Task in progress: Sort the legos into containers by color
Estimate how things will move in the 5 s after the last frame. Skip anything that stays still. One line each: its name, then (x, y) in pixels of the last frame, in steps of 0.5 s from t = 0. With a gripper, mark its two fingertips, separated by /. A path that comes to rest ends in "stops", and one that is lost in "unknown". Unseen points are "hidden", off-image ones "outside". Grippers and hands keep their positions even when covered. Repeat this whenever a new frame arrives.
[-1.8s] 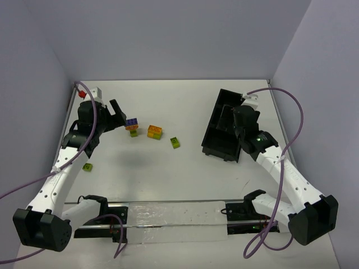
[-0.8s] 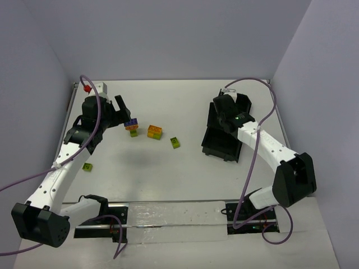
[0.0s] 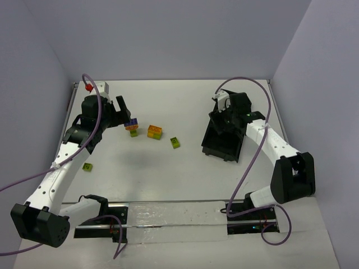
robot's left gripper: (110, 116)/(130, 112) (110, 115)/(129, 112) (109, 116)/(128, 112) (108, 116)/(128, 112) (106, 117)/(126, 112) (104, 118)/(124, 114) (104, 119)/(125, 114) (105, 119)/(125, 114) (104, 119)/(124, 114) (100, 123)/(120, 116) (101, 123)/(121, 117)
robot's right gripper: (214, 128)/(225, 121) (214, 131)/(225, 123) (220, 132)/(224, 129) (220, 130)/(223, 128) (217, 111)/(221, 112) (213, 111)/(226, 116) (204, 94)/(223, 97) (170, 136)/(187, 130) (169, 147)/(183, 142) (173, 144)/(178, 141) (183, 126)/(189, 125)

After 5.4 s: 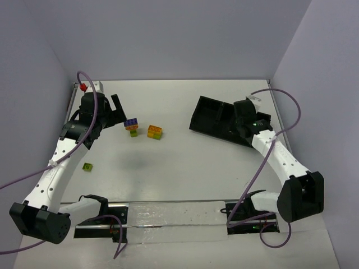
robot's left gripper: (104, 120)/(124, 113) (106, 118)/(126, 111) (105, 122)/(124, 113) (98, 135)/(116, 124) (87, 166)/(98, 149) (85, 170)/(92, 153) (86, 170)/(93, 154) (89, 168)/(92, 160) (101, 146)/(105, 142) (145, 150)/(151, 149) (177, 152)/(182, 153)
robot's right gripper: (231, 127)/(238, 129) (257, 129)/(262, 133) (250, 122)/(264, 132) (219, 110)/(236, 116) (215, 108)/(234, 113) (211, 109)/(230, 112) (211, 109)/(230, 112) (210, 110)/(229, 113) (214, 118)/(233, 121) (219, 117)/(238, 120) (223, 124)/(242, 129)

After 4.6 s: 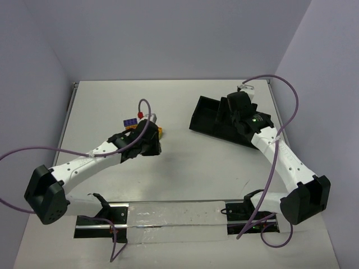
lime green lego brick: hidden hidden (183, 157) (183, 157) (183, 157) hidden hidden hidden (251, 136) hidden hidden
robot's left gripper: (155, 150)/(160, 150) (180, 152)/(185, 153) (177, 152)/(194, 155) (131, 118)/(151, 113) (123, 126)/(143, 120) (123, 126)/(143, 121) (123, 127)/(143, 122) (123, 127)/(143, 122) (122, 128)/(142, 123) (121, 128)/(140, 123) (117, 129)/(135, 122)
robot's right gripper: (221, 117)/(241, 121) (223, 125)/(241, 130) (222, 126)/(240, 131) (191, 149)/(208, 146) (178, 160)/(191, 153) (182, 158)/(187, 155) (201, 129)/(208, 128) (254, 120)/(259, 124) (253, 120)/(264, 130) (231, 103)/(246, 110) (172, 127)/(188, 121)

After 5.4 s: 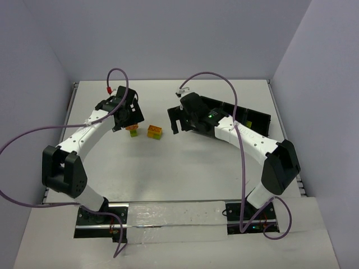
long orange lego brick: (155, 130) (155, 130) (155, 130) (155, 129) (155, 128) (184, 120) (185, 127) (181, 126) (180, 126) stops
small yellow-orange lego brick: (151, 134) (151, 134) (151, 134) (151, 132) (151, 131) (178, 122) (178, 128) (174, 128) (173, 128) stops
lime green lego brick: (158, 136) (158, 136) (158, 136) (157, 135) (157, 134) (182, 128) (182, 134) (178, 134) (176, 134) stops
robot's left gripper: (121, 128)/(139, 121) (108, 124)/(126, 114) (105, 124)/(123, 114) (105, 124)/(123, 114) (104, 124)/(122, 114) (123, 123)/(138, 115) (155, 124)/(166, 119) (164, 126)/(172, 122) (168, 126)/(172, 123) stops
robot's right gripper: (172, 128)/(189, 122) (153, 127)/(164, 114) (156, 135)/(164, 124) (157, 134)/(161, 127) (158, 131)/(161, 127) (185, 126)/(190, 124) (185, 131)/(190, 130) (181, 132)/(186, 131) stops

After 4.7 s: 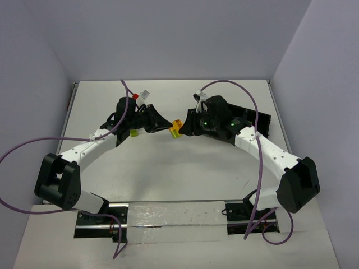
long orange lego brick: (179, 126) (178, 125) (186, 120) (192, 118) (195, 120) (222, 112) (237, 116) (238, 118) (211, 118) (192, 120) (185, 121)
small yellow-orange lego brick: (173, 128) (171, 127) (164, 129) (160, 129) (167, 128) (184, 104) (202, 102) (207, 116) hidden hidden hidden
lime green lego brick: (175, 133) (174, 132) (182, 126) (188, 125) (191, 127) (215, 118) (229, 122) (230, 124) (205, 124) (188, 126) (182, 128)
robot's left gripper: (170, 126)/(172, 125) (168, 125)/(169, 123) (160, 127)/(162, 125) (157, 127)/(158, 126) (162, 129)/(164, 127) (174, 112)/(175, 111) (202, 97)/(204, 97) (199, 105)/(210, 101) (176, 106)/(187, 104) (167, 128)/(177, 125) (175, 129)/(181, 126)
robot's right gripper: (179, 131)/(184, 131) (179, 129)/(183, 129) (183, 124)/(188, 124) (192, 124)/(197, 124) (193, 126)/(199, 127) (214, 119)/(220, 120) (236, 122)/(242, 124) (236, 124)/(242, 126) (211, 121)/(216, 122) (186, 125)/(191, 126) (185, 125)/(189, 126)

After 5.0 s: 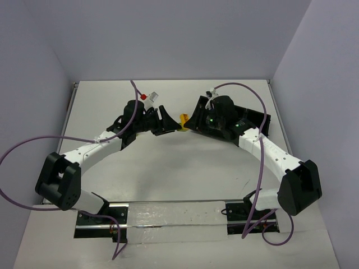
long orange lego brick: (185, 121) (188, 119) (199, 106) (202, 114) (200, 118) hidden (199, 118) hidden hidden hidden hidden
lime green lego brick: (182, 128) (180, 127) (174, 128) (172, 127) (173, 122) (171, 125) (171, 127) hidden hidden hidden hidden
robot's left gripper: (174, 129)/(181, 126) (180, 128)/(182, 127) (171, 129)/(173, 128) (168, 129)/(170, 128) (169, 120)/(172, 120) (167, 128)/(170, 128) (167, 127)/(170, 127) (167, 128)/(170, 128) (167, 127)/(169, 127) (159, 125)/(173, 126) (140, 116)/(156, 113)
robot's right gripper: (185, 125)/(189, 126) (185, 125)/(190, 126) (197, 111)/(202, 112) (204, 110)/(210, 112) (200, 106)/(213, 105) (185, 122)/(193, 110) (174, 133)/(179, 119) (171, 138)/(175, 126) (168, 131)/(170, 125) (171, 132)/(173, 125) (206, 122)/(211, 117)

